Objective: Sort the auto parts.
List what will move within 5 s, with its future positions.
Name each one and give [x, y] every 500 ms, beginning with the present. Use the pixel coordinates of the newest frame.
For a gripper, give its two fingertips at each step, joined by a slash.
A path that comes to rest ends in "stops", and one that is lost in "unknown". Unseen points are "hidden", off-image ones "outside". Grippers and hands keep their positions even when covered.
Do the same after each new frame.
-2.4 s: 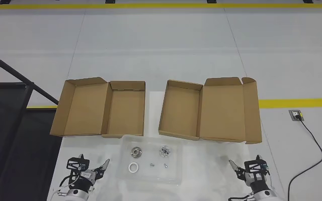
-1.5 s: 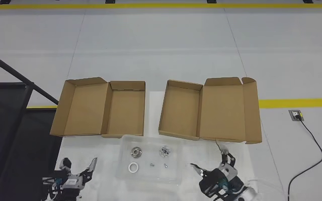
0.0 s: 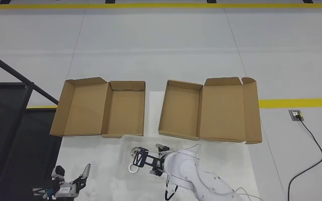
round silver perforated hub: [165, 151] [165, 151] [165, 151] [165, 151] [162, 146] [164, 115] [164, 103] [168, 102] [176, 106] [176, 108] [176, 109]
robot's right gripper: [151, 175]/[161, 143] [152, 172]/[164, 143] [155, 170]/[169, 144] [157, 164]/[170, 144] [155, 154]/[161, 145] [159, 120]/[168, 110] [159, 107]/[168, 99] [165, 101]/[174, 96] [171, 108]/[180, 104] [171, 111]/[180, 108] [167, 114]/[186, 106]

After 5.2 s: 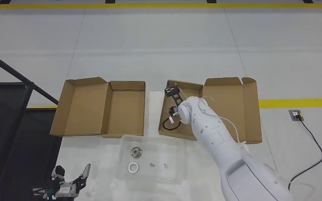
robot's right gripper: [165, 112]/[187, 104] [156, 102]/[178, 91] [159, 132]/[181, 110] [160, 151]/[181, 125] [155, 171]/[170, 142] [160, 168]/[168, 157] [161, 170]/[170, 160] [163, 168]/[169, 163] [162, 159]/[162, 159] [161, 124]/[162, 124] [178, 114]/[178, 114]

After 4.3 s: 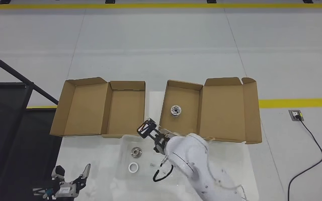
small metal bolt: hidden hidden hidden hidden hidden hidden [175, 125] [175, 122] [175, 119] [174, 121] [174, 124]
robot's right gripper: [156, 139]/[157, 139] [171, 113]/[171, 113] [183, 119]/[183, 119] [181, 124]/[186, 121] [179, 123]/[186, 119] [173, 120]/[180, 116] [162, 144]/[169, 136] [145, 170]/[151, 158] [147, 169]/[152, 157] [148, 170]/[153, 160] [150, 168]/[154, 161]

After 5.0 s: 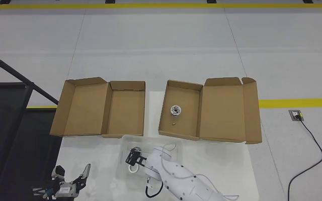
robot's left gripper: [55, 167]/[91, 165] [55, 167]/[91, 165] [55, 167]/[91, 165] [55, 167]/[91, 165] [55, 167]/[91, 165] [55, 167]/[91, 165] [55, 167]/[91, 165] [55, 167]/[91, 165] [55, 167]/[91, 165] [56, 167]/[92, 165] [73, 139]/[107, 157]
robot's right gripper: [150, 168]/[154, 161] [150, 160]/[150, 160] [159, 128]/[160, 128] [178, 117]/[179, 117] [185, 121]/[185, 121] [181, 123]/[188, 120] [177, 114]/[184, 111] [169, 119]/[176, 114] [146, 146]/[151, 134] [140, 163]/[151, 131] [139, 169]/[152, 130]

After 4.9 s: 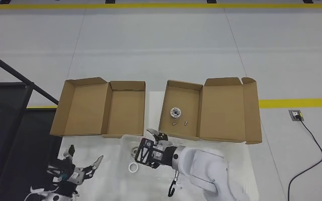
robot's left gripper: [69, 145]/[104, 157] [100, 133]/[121, 162] [103, 134]/[122, 163] [120, 126]/[128, 159] [138, 130]/[135, 163] [139, 130]/[136, 163] [140, 140]/[130, 172] [134, 141]/[126, 166] [135, 140]/[129, 161] [139, 141]/[134, 160] [138, 144]/[134, 158]
robot's right gripper: [138, 165]/[151, 128] [154, 179]/[169, 139] stops

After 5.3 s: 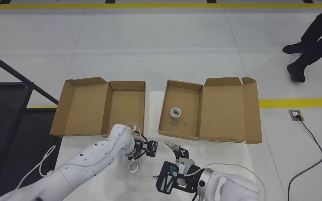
steel flange: [136, 152] [136, 151] [136, 145] [128, 133] [111, 134] [98, 128] [101, 116] [109, 111] [115, 108] [120, 109] [123, 114]
robot's left gripper: [138, 146]/[135, 157] [137, 149]/[136, 153] [139, 139]/[138, 144] [128, 129]/[129, 136] [102, 134]/[105, 141] [97, 130]/[101, 136] [100, 114]/[103, 119] [109, 108]/[112, 112] [111, 105]/[114, 110] [121, 108]/[122, 112] [123, 113]/[124, 117]

